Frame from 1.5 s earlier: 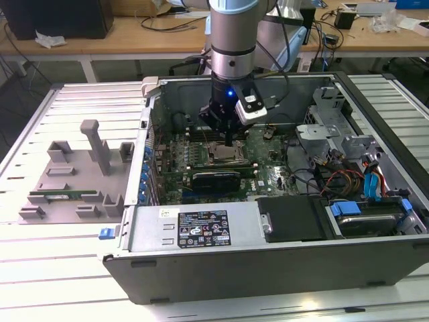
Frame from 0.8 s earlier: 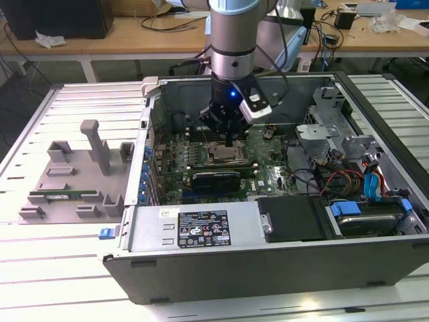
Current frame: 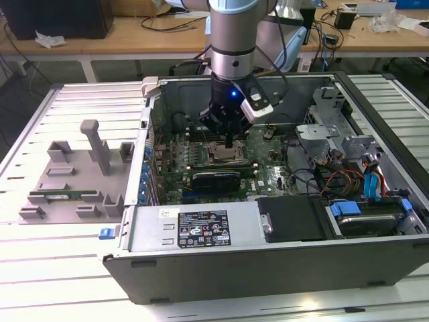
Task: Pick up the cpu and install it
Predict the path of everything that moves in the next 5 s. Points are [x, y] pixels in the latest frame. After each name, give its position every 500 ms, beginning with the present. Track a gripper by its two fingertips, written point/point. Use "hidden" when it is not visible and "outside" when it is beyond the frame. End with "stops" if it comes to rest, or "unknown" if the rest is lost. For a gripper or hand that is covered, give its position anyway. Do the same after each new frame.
gripper: [229, 147]/[229, 147] [229, 147]/[228, 147] [224, 148]/[224, 148] [220, 149]/[220, 149] [215, 152]/[215, 152] [212, 153]/[212, 153] [212, 154]/[212, 154] [214, 154]/[214, 154] [217, 154]/[216, 154] stops

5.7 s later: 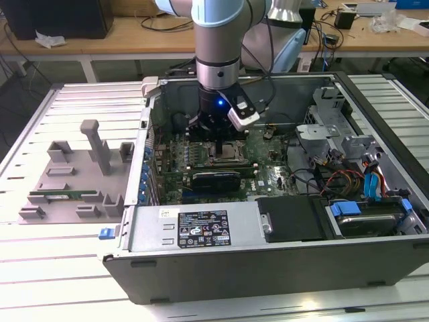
gripper: [219, 152]/[218, 152] [215, 153]/[214, 153] [213, 155]/[213, 155] [214, 155]/[214, 155] [216, 155]/[215, 155] [216, 155]/[216, 155] [216, 153]/[216, 153] [217, 147]/[216, 147] [217, 145]/[216, 145] [224, 145]/[223, 145] [228, 143]/[228, 143]

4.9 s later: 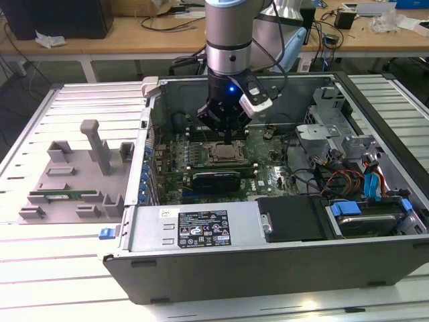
gripper: [228, 143]/[228, 143] [228, 143]/[228, 143] [228, 143]/[228, 143] [228, 143]/[228, 143] [228, 140]/[228, 140] [228, 138]/[228, 138] [228, 136]/[228, 136] [228, 136]/[228, 136] [227, 136]/[227, 136] [221, 136]/[220, 136] [211, 136]/[211, 137]

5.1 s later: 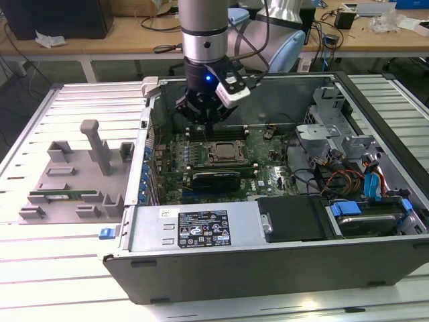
gripper: [208, 137]/[208, 137] [202, 137]/[201, 137] [194, 137]/[194, 137] [194, 137]/[194, 137] [193, 136]/[193, 136] [193, 128]/[192, 128] [193, 125]/[192, 125] [195, 124]/[195, 124] [199, 124]/[199, 124] [204, 124]/[203, 124] [208, 124]/[207, 124]

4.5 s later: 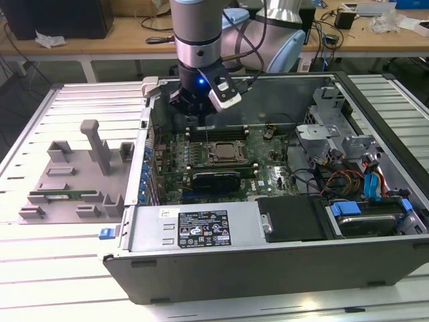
thin metal socket lever: [206, 134] [211, 135] [216, 135] [221, 135] stops
gripper: [204, 124]/[203, 124] [208, 124]/[207, 124] [211, 124]/[211, 124] [211, 125]/[211, 125] [212, 127]/[212, 127] [213, 129]/[213, 130] [215, 131]/[215, 131] [215, 131]/[215, 131] [216, 132]/[215, 132] [216, 133]/[216, 133] [219, 134]/[218, 134]

